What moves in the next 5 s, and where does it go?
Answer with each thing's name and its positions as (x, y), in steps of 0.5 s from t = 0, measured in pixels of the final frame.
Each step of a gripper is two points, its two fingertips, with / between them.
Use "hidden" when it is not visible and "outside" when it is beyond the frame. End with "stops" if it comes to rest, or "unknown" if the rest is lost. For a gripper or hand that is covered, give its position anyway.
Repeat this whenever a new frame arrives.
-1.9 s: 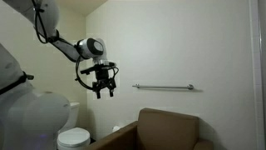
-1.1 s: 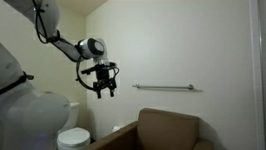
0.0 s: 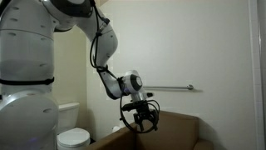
gripper: (156, 130)/(143, 130) (156, 127)/(143, 128) (167, 125)/(155, 127) (193, 145)/(179, 145) (192, 144)/(179, 144) outside outside outside outside outside (204, 145)/(201, 145)

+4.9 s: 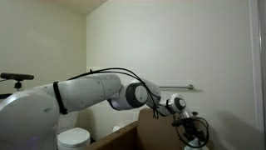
pale patterned cloth: (195, 146) (201, 145) (201, 142) (195, 144) (192, 148) (193, 148) (190, 148) (185, 147) (193, 138) (193, 144) (188, 148)
gripper: (200, 148)/(198, 148) (215, 140)/(213, 140) (200, 137)/(199, 137) (196, 141)/(196, 141) outside outside outside outside (194, 130)/(194, 130) (196, 146)/(195, 146) outside

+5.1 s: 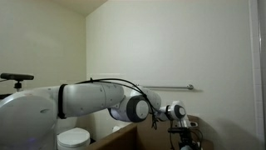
pale patterned cloth: (187, 148) hidden (190, 148) (191, 140) (193, 144) (194, 147) (193, 148) (193, 147) (196, 139) (198, 141) (196, 146)
gripper: outside outside outside (193, 131)/(192, 131) (196, 143)/(196, 143) outside outside outside (198, 133)/(197, 134) (200, 136)/(199, 137) outside

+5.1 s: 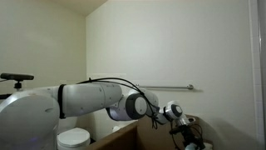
pale patterned cloth: (195, 147) (192, 148) (190, 146) (196, 137) (197, 140) (195, 144) (192, 147) (189, 147) (197, 139) (198, 140) (195, 147)
gripper: outside outside outside (197, 129)/(196, 129) (199, 139)/(198, 139) outside outside outside (200, 133)/(199, 134) (199, 137)/(199, 137) outside

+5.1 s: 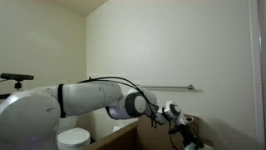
pale patterned cloth: (194, 147) (192, 148) (193, 146) (196, 139) hidden hidden hidden hidden (189, 148) (194, 145) hidden
gripper: outside outside outside (196, 131)/(196, 131) (197, 146)/(197, 146) outside outside outside outside outside outside

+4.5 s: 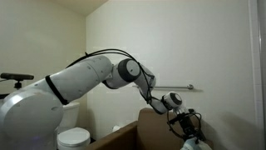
pale patterned cloth: (194, 145) hidden hidden hidden (197, 142) (193, 148) hidden hidden hidden (195, 140) (195, 143)
gripper: outside outside outside outside (201, 139)/(200, 139) outside outside outside outside (198, 136)/(197, 136) outside

